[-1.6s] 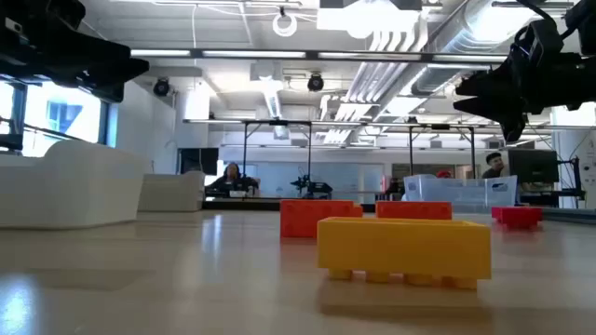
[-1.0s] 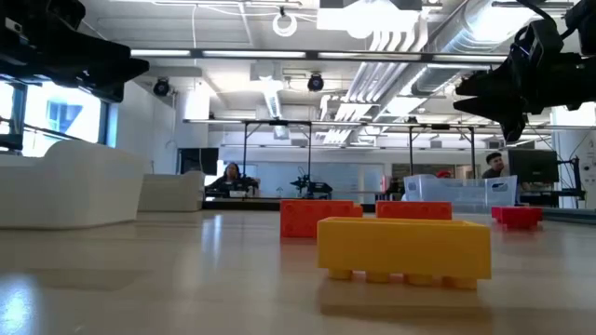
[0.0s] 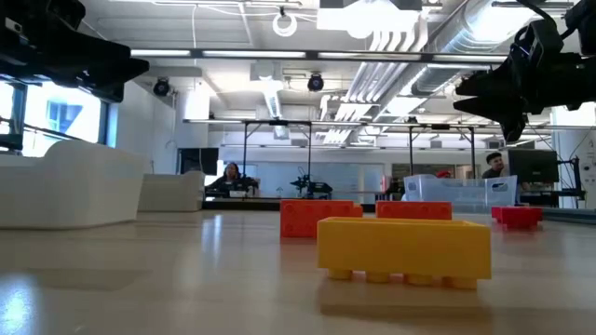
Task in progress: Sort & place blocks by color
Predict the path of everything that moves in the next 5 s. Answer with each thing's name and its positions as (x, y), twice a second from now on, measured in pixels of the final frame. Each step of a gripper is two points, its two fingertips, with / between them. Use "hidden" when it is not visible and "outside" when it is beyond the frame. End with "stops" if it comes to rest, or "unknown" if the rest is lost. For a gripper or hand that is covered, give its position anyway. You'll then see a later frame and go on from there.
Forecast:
robot's left gripper: (148, 65)/(132, 55) (148, 65)/(132, 55) (148, 65)/(132, 55) (148, 66)/(132, 55) (149, 67)/(134, 55) (155, 77)/(143, 61) (157, 48)/(146, 24) (154, 23)/outside (128, 1)/outside outside outside

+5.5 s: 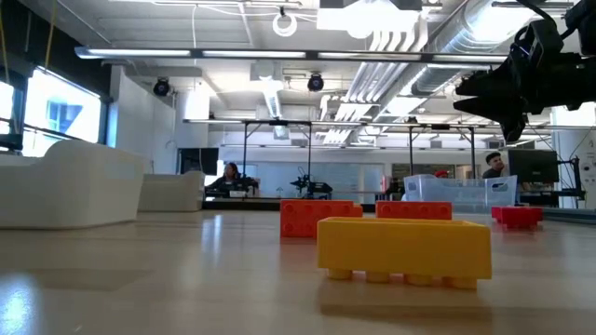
yellow block: hidden hidden hidden hidden hidden hidden hidden (54, 100) (67, 107) (56, 123) (47, 141)
robot's left gripper: outside outside outside outside outside outside outside (67, 111)/(67, 108) (78, 108)/(78, 108) (66, 130)/(66, 129) (57, 149)/(57, 148)

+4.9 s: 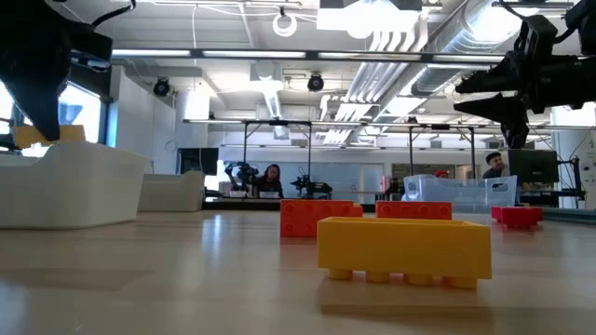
yellow block: (49, 136) (41, 159) (47, 164) hidden hidden hidden hidden hidden hidden hidden hidden
robot's left gripper: (57, 144)/(57, 142) (55, 168)/(53, 166) (68, 169)/(64, 167) (71, 169)/(67, 167) (72, 170)/(70, 166) (88, 166)/(88, 160) (88, 166)/(88, 160) (94, 165)/(95, 160) (95, 165)/(96, 160) (102, 162)/(104, 156) (107, 160)/(109, 153)
robot's right gripper: (455, 92)/(454, 106) (455, 91)/(454, 107) (453, 93)/(454, 108) (454, 93)/(454, 106) (459, 61)/(455, 77) (464, 48)/(462, 64) (465, 64)/(473, 78) (483, 77)/(488, 90) (491, 117)/(485, 126) (498, 151)/(484, 154) (531, 173)/(494, 175)

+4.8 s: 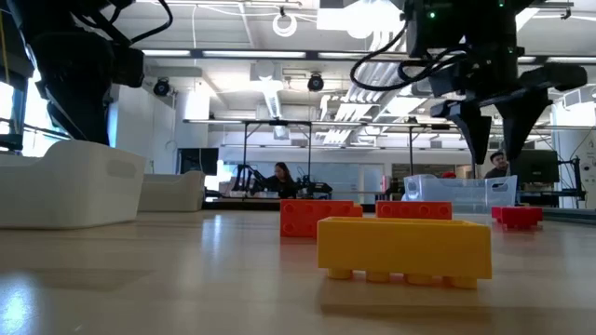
red block: (520, 218) (520, 218) (520, 218) (523, 216) (531, 211) (520, 194) (481, 158) (449, 137) (454, 138) (452, 152) (450, 167)
robot's left gripper: (107, 160)/(109, 153) (107, 160)/(109, 153) (107, 160)/(109, 153) (107, 160)/(109, 153) (107, 160)/(109, 153) (108, 160)/(110, 153) (115, 157)/(117, 149) (124, 153)/(126, 143) (174, 115)/(173, 97) (210, 71)/(205, 49) (223, 94)/(218, 74)
robot's right gripper: (510, 163)/(481, 165) (543, 190)/(502, 190) (541, 211)/(500, 209) (545, 223)/(515, 219) (556, 217)/(537, 214) (532, 196)/(517, 193) (467, 153)/(464, 148) (443, 141)/(448, 138) (449, 143)/(457, 139) (439, 141)/(448, 140) (442, 173)/(451, 170)

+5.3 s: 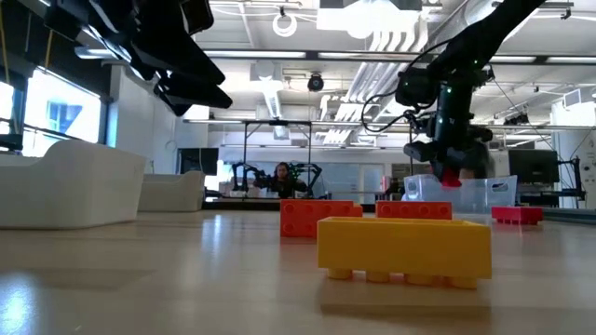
red block: (451, 177) (432, 205) stops
orange block: (317, 219) (317, 219) (317, 219) (317, 219) (317, 219) (317, 219) (317, 219) (312, 202) (307, 181) (265, 164) (223, 146)
robot's left gripper: (233, 105)/(226, 86) (265, 94)/(259, 78) (281, 130)/(277, 119) (292, 163)/(291, 159) (301, 184)/(300, 182) (304, 203)/(304, 204) (303, 223)/(303, 227) (307, 228)/(307, 230) (297, 190)/(296, 190) (265, 143)/(265, 143) (216, 134)/(218, 135)
robot's right gripper: (438, 182)/(448, 178) (433, 183)/(448, 179) (420, 161)/(437, 160) (404, 145)/(420, 147) (395, 140)/(410, 143) (391, 139)/(406, 142) (389, 137)/(404, 141) (389, 138)/(403, 142) (386, 136)/(399, 144) (431, 152)/(446, 161) (478, 162)/(496, 165)

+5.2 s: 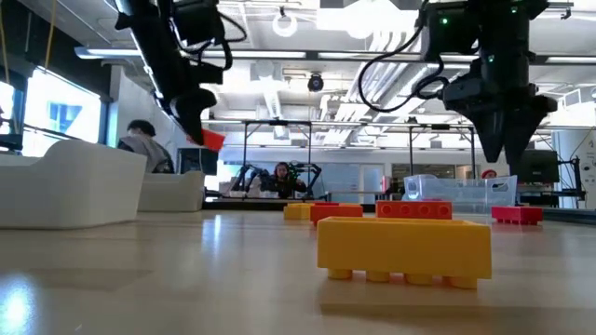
orange block: (206, 139) (192, 151) (179, 163) hidden hidden hidden hidden hidden hidden hidden hidden
red block: (517, 215) (517, 215) (517, 215) (517, 215) (517, 215) (517, 215) (517, 215) (517, 215) (521, 215) (506, 206) (478, 192)
robot's left gripper: (198, 139)/(200, 141) (175, 151)/(180, 152) (166, 166)/(171, 167) (167, 167)/(175, 168) (168, 164)/(178, 165) (189, 114)/(197, 110) (192, 82)/(197, 74) stops
robot's right gripper: (491, 164)/(510, 164) (498, 164)/(519, 163) (499, 164)/(522, 163) (501, 166)/(525, 164) (496, 168)/(520, 166) (495, 173)/(518, 171) (501, 195)/(523, 190) (510, 214)/(530, 206) (508, 225)/(524, 218) (510, 220)/(518, 217) (451, 172)/(459, 174)

